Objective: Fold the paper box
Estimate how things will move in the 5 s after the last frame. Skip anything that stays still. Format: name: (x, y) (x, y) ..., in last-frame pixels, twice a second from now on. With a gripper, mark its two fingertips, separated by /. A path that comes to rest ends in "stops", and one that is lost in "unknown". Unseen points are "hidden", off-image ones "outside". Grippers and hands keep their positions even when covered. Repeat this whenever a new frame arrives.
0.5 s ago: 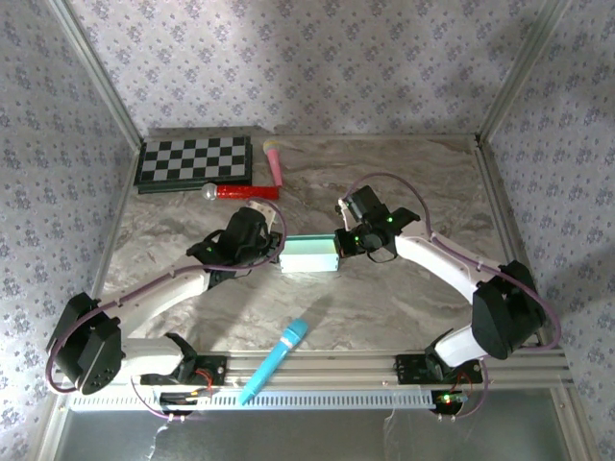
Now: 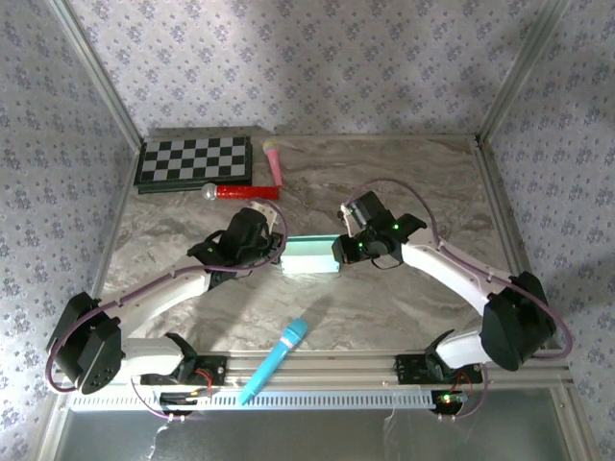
robot's left gripper: (280, 239)/(282, 240) (281, 239)/(282, 239) (281, 239)/(283, 239) (281, 239)/(283, 239) (282, 243)/(283, 244) (282, 248)/(284, 249) (283, 250)/(284, 250) (283, 250)/(284, 251) (283, 253)/(284, 254) (281, 253)/(285, 254) (258, 261)/(270, 264)
robot's right gripper: (337, 254)/(345, 252) (343, 244)/(352, 242) (340, 244)/(348, 242) (341, 244)/(341, 244) (341, 247)/(341, 247) (340, 251)/(344, 250) (342, 242)/(352, 240) (337, 228)/(349, 228) (338, 240)/(343, 239) stops

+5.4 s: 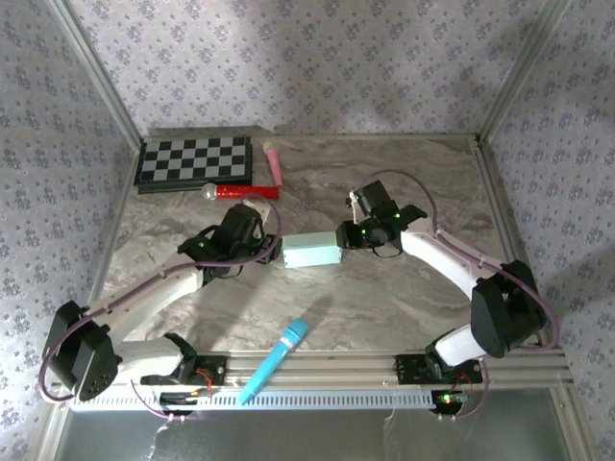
mint green paper box: (312, 250) (312, 250) (311, 249) (312, 249) (312, 249) (309, 244) (307, 233) stops
robot's left gripper: (259, 238)/(275, 242) (269, 240)/(285, 244) (271, 241)/(286, 246) (268, 226)/(296, 240) (293, 227)/(308, 256) (303, 239)/(308, 254) (301, 220)/(306, 233) (310, 230)/(319, 257) (237, 201)/(270, 214) (168, 223)/(203, 222) (178, 224)/(211, 224)
robot's right gripper: (340, 240)/(350, 239) (340, 239)/(350, 239) (340, 239)/(350, 238) (347, 226)/(357, 225) (375, 237)/(386, 239) (382, 240)/(392, 241) (384, 242)/(394, 244) (386, 245)/(396, 248) (401, 237)/(415, 240) (426, 226)/(443, 231) (418, 219)/(438, 221)

